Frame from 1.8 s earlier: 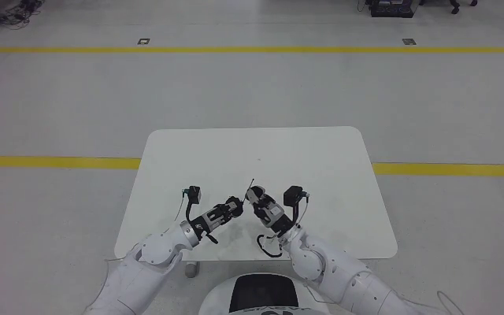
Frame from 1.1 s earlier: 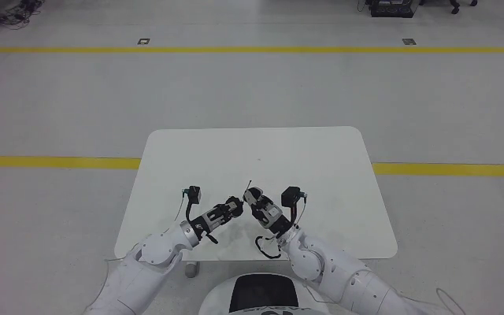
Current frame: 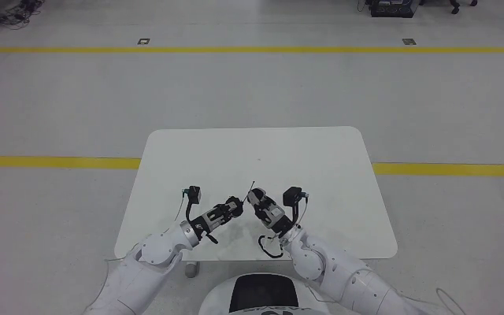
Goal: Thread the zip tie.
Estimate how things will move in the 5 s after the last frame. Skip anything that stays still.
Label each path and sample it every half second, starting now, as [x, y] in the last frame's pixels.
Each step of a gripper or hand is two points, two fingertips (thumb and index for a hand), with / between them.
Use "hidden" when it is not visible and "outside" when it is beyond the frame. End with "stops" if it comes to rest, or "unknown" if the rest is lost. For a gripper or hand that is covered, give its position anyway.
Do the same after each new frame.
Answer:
hand on the right: [250, 193]/[251, 193] [250, 195]/[250, 194] [249, 195]/[250, 194] [248, 196]/[250, 195] [247, 197]/[249, 196] [246, 198]/[248, 197] [243, 201]/[257, 195] [248, 202]/[265, 196] [247, 202]/[263, 197] [260, 206]/[268, 208] [273, 210]/[272, 218]
robot's right gripper: [249, 192]/[249, 191] [248, 192]/[248, 192] [248, 193]/[248, 193] [247, 194]/[247, 194] [246, 195]/[246, 194] [245, 195]/[246, 195] [242, 201]/[258, 192] [247, 204]/[266, 193] [247, 203]/[263, 195] [265, 201]/[269, 206] [279, 209]/[271, 222]

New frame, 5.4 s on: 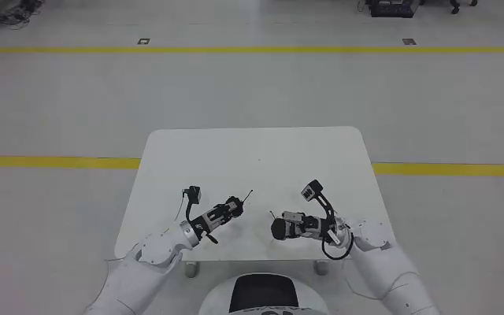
black zip tie: [246, 199] [249, 203] [249, 202] [248, 200] [250, 200] [254, 200] [256, 199] [255, 196] [256, 196] stops
short black zip tie: [242, 203] [246, 205] [247, 205] [247, 204] [249, 205] [253, 206] [256, 205] [255, 202] [257, 202] stops
hand on the left: [235, 205]/[239, 203] [238, 207]/[243, 206] [238, 206]/[244, 205] [237, 204]/[243, 203] [239, 205]/[246, 204] [243, 206]/[250, 205] [246, 206]/[253, 205] [244, 203]/[252, 201] [246, 204]/[254, 202] stops
hand on the right: [283, 213]/[276, 227] [288, 213]/[277, 228] [290, 209]/[276, 229] [291, 206]/[275, 227] [290, 204]/[273, 225] [288, 200]/[269, 224] [287, 198]/[266, 223] [288, 198]/[266, 221] [285, 199]/[266, 218] [274, 204]/[266, 212] [272, 206]/[267, 210]
robot's left gripper: [240, 202]/[240, 202] [241, 202]/[241, 202] [245, 203]/[245, 203] [245, 203]/[245, 203] [249, 203]/[249, 203] [253, 206]/[252, 206] [256, 206]/[256, 205] [255, 201]/[255, 200] [256, 203]/[256, 202] stops
robot's right gripper: [284, 215]/[272, 230] [282, 219]/[269, 234] [293, 209]/[271, 234] [293, 205]/[271, 231] [295, 202]/[270, 230] [291, 199]/[264, 229] [288, 197]/[261, 227] [289, 196]/[261, 224] [288, 198]/[261, 223] [275, 205]/[262, 217] [272, 206]/[264, 214]

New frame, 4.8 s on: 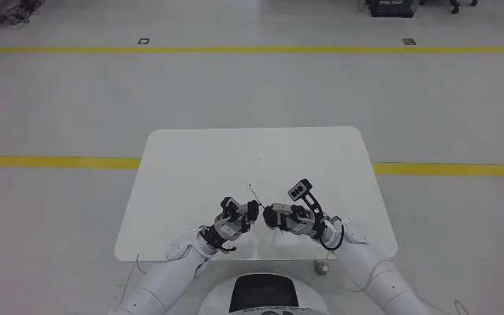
black zip tie: [257, 199] [257, 201] [259, 203] [260, 204] [260, 204] [260, 204] [261, 204] [262, 205] [264, 205] [267, 205] [269, 205]
hand on the right: [272, 206]/[267, 211] [272, 206]/[268, 209] [272, 206]/[268, 208] [272, 206]/[269, 208] [271, 206]/[269, 208] [271, 206]/[271, 207] [272, 206]/[273, 206] [275, 205]/[276, 205] [278, 203]/[279, 204] [280, 202]/[281, 202] [281, 202]/[283, 202]
robot's right gripper: [273, 206]/[263, 216] [272, 205]/[264, 213] [271, 205]/[265, 212] [271, 206]/[266, 211] [270, 206]/[266, 210] [268, 208]/[268, 208] [269, 208]/[268, 209] [273, 205]/[273, 206] [275, 204]/[275, 204] [278, 202]/[277, 202] [280, 202]/[279, 202]

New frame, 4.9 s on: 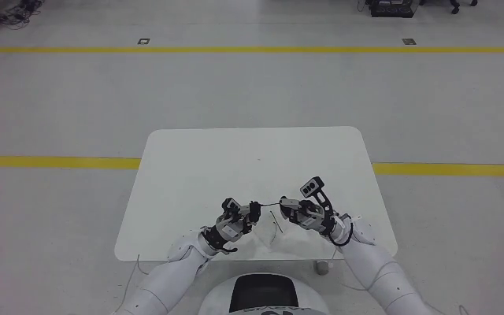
hand on the right: [281, 202]/[283, 202] [283, 201]/[284, 201] [285, 200]/[286, 200] [286, 199]/[287, 199] [287, 199]/[288, 199] [288, 199]/[289, 199] [288, 198]/[289, 198] [290, 198]/[291, 198] stops
robot's right gripper: [279, 202]/[279, 203] [281, 201]/[281, 202] [283, 200]/[283, 200] [284, 200]/[284, 200] [285, 199]/[285, 200] [286, 199]/[285, 200] [286, 198]/[286, 199] [287, 198]/[287, 198] [289, 198]/[288, 198] stops

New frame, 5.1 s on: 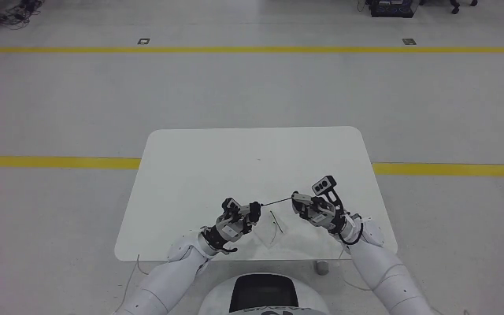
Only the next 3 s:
black zip tie: [278, 201] [279, 200] [278, 204] [275, 210] [263, 203] [257, 198] [253, 196]
short black zip tie: [261, 206] [261, 205] [261, 205] [261, 205] [248, 197] [242, 193] [238, 190]
hand on the left: [250, 208]/[257, 206] [250, 208]/[257, 206] [250, 208]/[257, 205] [250, 207]/[257, 205] [238, 201]/[245, 198] [231, 197]/[239, 194] [227, 195]/[235, 192]
hand on the right: [293, 196]/[295, 196] [296, 195]/[297, 196] [305, 191]/[298, 197] [319, 185]/[298, 200] [339, 180]/[309, 196] [348, 178]/[314, 194] [348, 178]/[314, 194]
robot's left gripper: [260, 206]/[260, 206] [260, 206]/[260, 206] [260, 206]/[260, 206] [260, 206]/[260, 206] [249, 198]/[248, 198] [241, 194]/[241, 194] [241, 193]/[241, 193]
robot's right gripper: [291, 196]/[291, 197] [294, 196]/[293, 196] [304, 191]/[303, 192] [320, 186]/[296, 200] [346, 178]/[306, 197] [350, 177]/[308, 194] [350, 177]/[308, 194]

